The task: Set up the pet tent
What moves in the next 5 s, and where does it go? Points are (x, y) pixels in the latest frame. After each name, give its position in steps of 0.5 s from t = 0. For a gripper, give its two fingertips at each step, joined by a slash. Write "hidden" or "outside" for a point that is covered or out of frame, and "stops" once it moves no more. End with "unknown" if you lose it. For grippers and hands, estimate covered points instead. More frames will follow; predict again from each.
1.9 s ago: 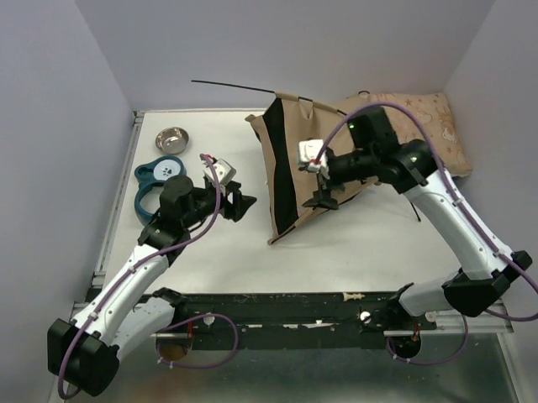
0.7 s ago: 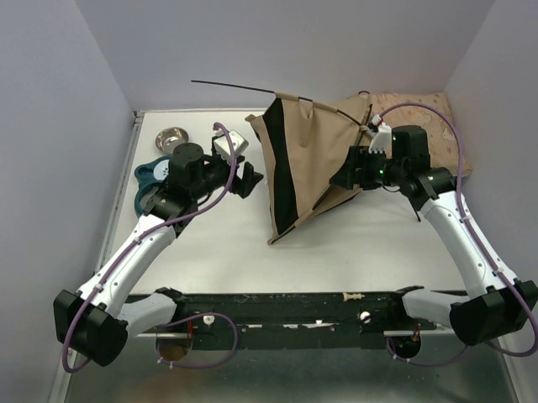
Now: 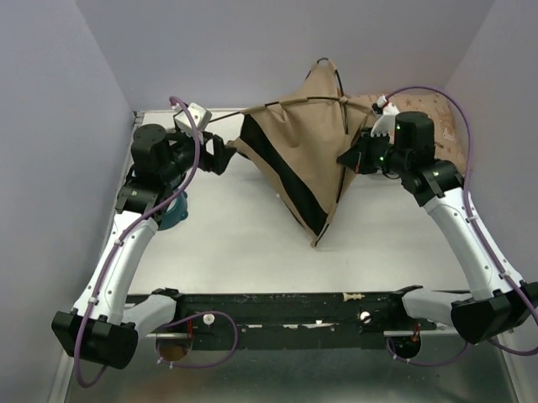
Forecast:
tan fabric pet tent with black poles: (306, 149) (325, 136) (332, 146) (331, 168) (331, 168) (332, 168) (333, 165) (335, 164) stops
robot's left gripper: (213, 133)/(236, 147) (209, 137)/(230, 155) (210, 189)/(224, 207) (217, 224)/(225, 242) (226, 238)/(230, 258) (234, 232)/(240, 248) (243, 236)/(243, 236) (247, 230)/(247, 230) (249, 226)/(249, 226) (251, 228)/(251, 228) (253, 227)/(253, 227)
robot's right gripper: (342, 158)/(342, 158) (357, 136)/(357, 136) (378, 149)/(378, 149) (373, 160)/(393, 138) (327, 220)/(329, 190) (294, 243)/(291, 219) (284, 231)/(281, 209) (290, 170)/(299, 143) (303, 182)/(309, 159) (304, 181)/(311, 159) (309, 174)/(317, 151)

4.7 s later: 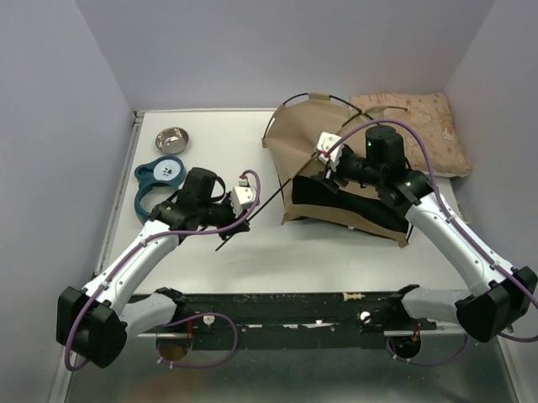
tan fabric pet tent with black poles: (338, 166) (338, 165) (341, 160) (347, 164) (349, 166) (353, 158) (360, 144) (367, 129) (370, 120) (369, 117) (368, 113)
robot's left gripper: (251, 228)/(251, 228) (255, 227)/(255, 227) (282, 212)/(282, 212) (291, 209)/(291, 209) (271, 217)/(275, 229) (280, 236)/(280, 236) (294, 226)/(294, 226) (307, 202)/(307, 202) (311, 196)/(311, 196) (313, 189)/(313, 189) (324, 171)/(324, 171)
robot's right gripper: (311, 177)/(320, 155) (306, 177)/(312, 156) (297, 188)/(299, 173) (299, 189)/(299, 189) (306, 190)/(306, 190) (306, 188)/(306, 188) (331, 220)/(340, 185) (331, 236)/(340, 206) (333, 212)/(341, 193) (335, 197)/(335, 197) (335, 200)/(335, 200)

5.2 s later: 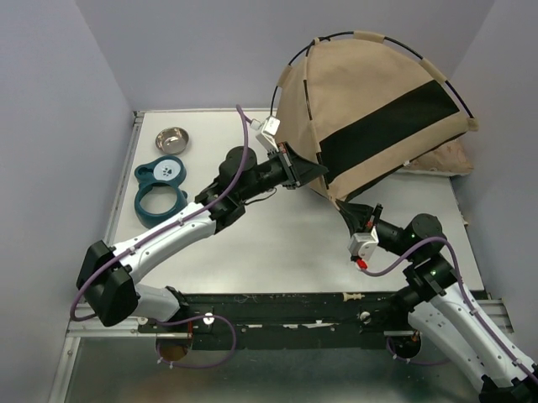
tan fabric pet tent with black poles: (368, 112) (368, 114) (368, 115) (368, 117) (369, 119) (370, 121) (367, 134) (350, 170) (339, 170) (333, 170) (336, 177)
robot's left gripper: (325, 167)/(325, 167) (331, 175)/(331, 175) (329, 177)/(329, 177) (332, 185)/(332, 185) (332, 188)/(332, 188) (332, 189)/(332, 189) (325, 211)/(325, 211) (291, 229)/(291, 229) (268, 221)/(268, 221) (267, 222)/(267, 222) (260, 210)/(266, 224)
robot's right gripper: (335, 203)/(335, 203) (335, 204)/(335, 204) (336, 206)/(336, 206) (335, 207)/(335, 207) (330, 212)/(335, 198) (329, 222)/(336, 204) (332, 208)/(345, 183) (345, 125)/(370, 106) (363, 125)/(393, 104) (356, 135)/(372, 123) (369, 134)/(369, 134)

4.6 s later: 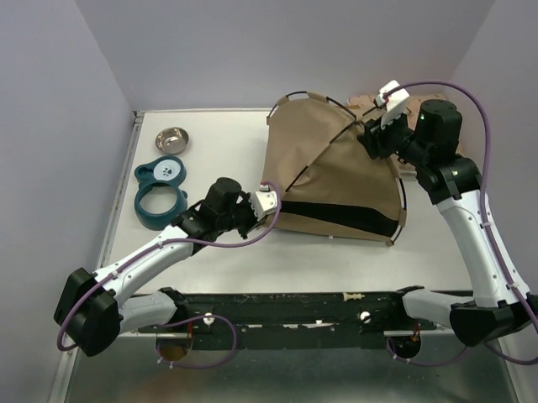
tan fabric pet tent with black poles: (333, 170) (336, 179) (335, 181) (338, 183) (340, 184) (336, 186) (319, 181) (287, 181) (281, 177) (282, 176) (281, 159)
robot's left gripper: (267, 221)/(267, 221) (262, 204)/(268, 220) (294, 174)/(302, 189) (303, 188)/(303, 188) (300, 190)/(302, 193) (298, 195)/(298, 195) (273, 184)/(273, 184) (236, 151)/(236, 154) (223, 111)/(235, 132) (281, 184)/(292, 203) (280, 157)/(281, 158)
robot's right gripper: (359, 136)/(372, 126) (367, 136)/(367, 136) (362, 141)/(362, 141) (362, 141)/(362, 141) (362, 141)/(362, 141) (368, 137)/(368, 137) (366, 136)/(366, 136) (373, 140)/(399, 114) (375, 168)/(390, 150) (367, 182)/(374, 172) (368, 193)/(368, 193)

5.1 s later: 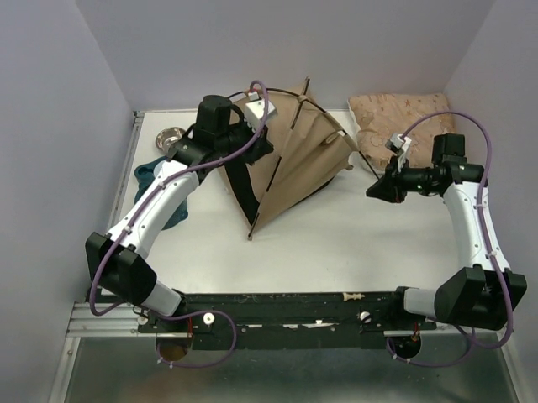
tan fabric pet tent with black poles: (281, 156) (281, 156) (279, 156) (276, 157) (277, 157) (279, 154) (282, 155) (284, 154) (284, 154) (296, 160) (290, 148)
robot's left gripper: (275, 149)/(275, 149) (266, 139)/(276, 155) (276, 107)/(279, 117) (276, 87)/(277, 97) (287, 91)/(288, 100) (288, 92)/(288, 92) (285, 94)/(285, 94) (273, 83)/(273, 83) (273, 81)/(273, 81) (233, 68)/(250, 92) (303, 195)/(310, 211)
robot's right gripper: (366, 193)/(369, 190) (357, 147)/(368, 134) (342, 144)/(345, 139) (340, 143)/(340, 143) (339, 143)/(339, 143) (339, 147)/(339, 147) (350, 152)/(350, 152) (359, 161)/(359, 161) (359, 165)/(359, 165) (364, 185)/(364, 185) (345, 175)/(345, 175)

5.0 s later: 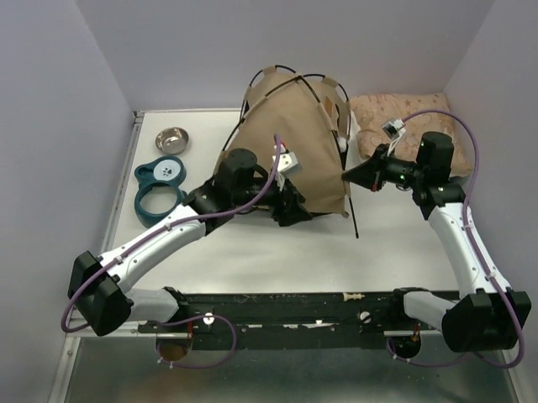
tan fabric pet tent with black poles: (289, 147) (279, 141) (277, 139) (277, 139) (276, 139) (271, 134) (269, 128) (270, 126) (269, 126) (267, 125) (264, 124)
robot's left gripper: (305, 198)/(312, 214) (330, 204)/(336, 211) (336, 208)/(339, 211) (337, 208)/(338, 209) (337, 208)/(337, 208) (329, 202)/(329, 202) (329, 190)/(329, 190) (332, 186)/(332, 186) (332, 185)/(332, 185) (332, 185)/(332, 185) (321, 172)/(321, 172)
robot's right gripper: (343, 175)/(343, 175) (331, 164)/(331, 164) (325, 163)/(325, 163) (324, 162)/(324, 162) (324, 162)/(324, 162) (339, 178)/(354, 162) (336, 222)/(350, 206) (327, 219)/(334, 203) (323, 213)/(328, 203) (323, 205)/(324, 203) (324, 203)/(324, 203)

